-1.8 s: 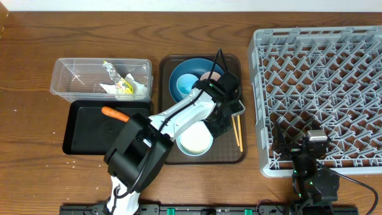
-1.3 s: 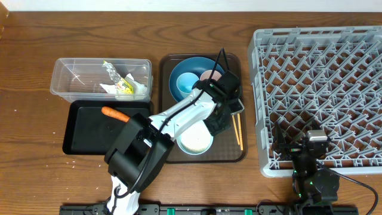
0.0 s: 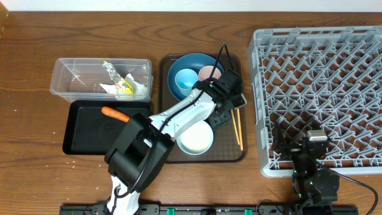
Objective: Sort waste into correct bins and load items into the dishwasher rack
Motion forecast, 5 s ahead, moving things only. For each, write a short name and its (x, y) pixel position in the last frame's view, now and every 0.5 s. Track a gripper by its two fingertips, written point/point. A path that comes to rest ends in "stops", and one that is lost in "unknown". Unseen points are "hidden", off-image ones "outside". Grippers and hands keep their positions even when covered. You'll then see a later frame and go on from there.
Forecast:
robot's left gripper: (215, 107)/(222, 123) (210, 108)/(218, 123) (210, 109)/(218, 125) (212, 114)/(216, 122) (212, 107)/(217, 116) (182, 93)/(190, 99) (113, 100)/(123, 97) (84, 135)/(97, 123) (77, 137)/(96, 120) (91, 103)/(115, 90) (164, 102)/(190, 106)

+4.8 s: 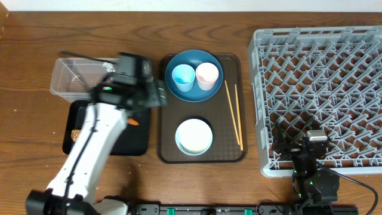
light blue bowl: (194, 137) (194, 137) (194, 137) (193, 135) (190, 130) (188, 125) (185, 118) stops
white rice: (194, 137) (194, 137) (194, 137) (193, 136) (190, 131) (188, 126) (186, 119) stops
robot's left gripper: (138, 98)/(164, 95) (184, 105)/(208, 113) (190, 122)/(194, 123) (190, 129)/(191, 129) (189, 121)/(189, 121) (184, 108)/(184, 109) (175, 102)/(175, 102) (185, 99)/(193, 102) (199, 114)/(210, 120) (198, 120)/(209, 126) (201, 120)/(208, 124)

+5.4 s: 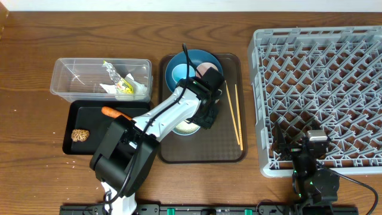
light blue bowl: (185, 118) (185, 118) (185, 118) (185, 115) (183, 114) (177, 112) (164, 110) (145, 111) (126, 112) (114, 113) (119, 122)
white rice: (186, 119) (186, 119) (186, 119) (186, 117) (183, 115) (176, 113) (163, 110) (144, 111) (125, 112) (111, 115) (113, 128)
robot's left gripper: (200, 120)/(208, 124) (200, 121)/(207, 125) (201, 122)/(206, 125) (202, 123)/(203, 123) (198, 123)/(199, 123) (195, 120)/(195, 120) (181, 106)/(182, 106) (157, 101)/(158, 101) (134, 98)/(134, 98) (125, 104)/(126, 104) (122, 114)/(122, 114)

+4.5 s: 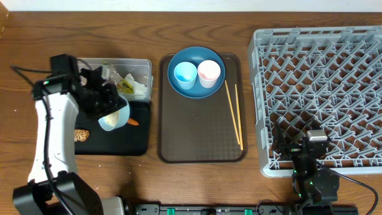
light blue bowl: (114, 113) (119, 122) (115, 118) (114, 117) (113, 114) (112, 111) (110, 111) (106, 112) (104, 113) (117, 113) (140, 114)
white rice: (111, 115) (113, 128) (106, 142) (107, 140) (108, 139) (109, 138) (109, 137) (109, 136) stops
robot's left gripper: (125, 104)/(126, 104) (122, 114)/(122, 114) (114, 112)/(115, 112) (112, 110)/(112, 110) (110, 107)/(110, 106) (109, 105)/(109, 105) (104, 105)/(104, 105) (101, 106)/(101, 106) (97, 106)/(97, 106) (118, 107)/(118, 107) (143, 101)/(144, 101)

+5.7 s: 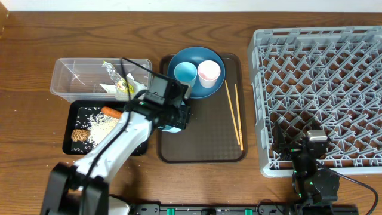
light blue bowl: (173, 116) (178, 118) (183, 119) stops
light blue cup: (186, 75) (186, 75) (186, 75) hidden (186, 75) (186, 75) (186, 75) (186, 75) (185, 76) (182, 74) (175, 57)
robot's left gripper: (188, 117)/(189, 117) (196, 123)/(199, 124) (193, 112)/(209, 120) (174, 63)/(195, 71) (159, 63)/(180, 66) (164, 47)/(187, 50) (166, 60)/(191, 63) (166, 67)/(184, 69) (169, 76)/(183, 77) (176, 76)/(176, 76) (163, 51)/(164, 51)

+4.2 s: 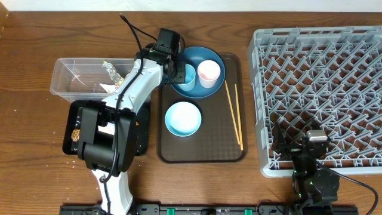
light blue cup: (184, 77) (181, 72) (172, 47) (173, 36) (174, 25) (175, 16) (176, 18) (176, 21) (187, 26) (191, 28) (195, 30)
robot's left gripper: (173, 76)/(179, 77) (171, 71)/(172, 71) (161, 46)/(162, 46) (164, 23)/(165, 23) (165, 18)/(165, 18) (162, 11)/(163, 11) (161, 11)/(161, 11) (168, 19)/(168, 19) (184, 25)/(184, 25) (186, 26)/(186, 26) (188, 26)/(188, 27)
robot's right gripper: (278, 123)/(311, 121) (278, 123)/(311, 121) (278, 123)/(311, 121) (278, 123)/(311, 121) (276, 121)/(309, 117) (272, 80)/(306, 72) (253, 55)/(280, 38) (243, 64)/(251, 36) (227, 54)/(230, 27) (212, 53)/(217, 22) (206, 50)/(212, 18)

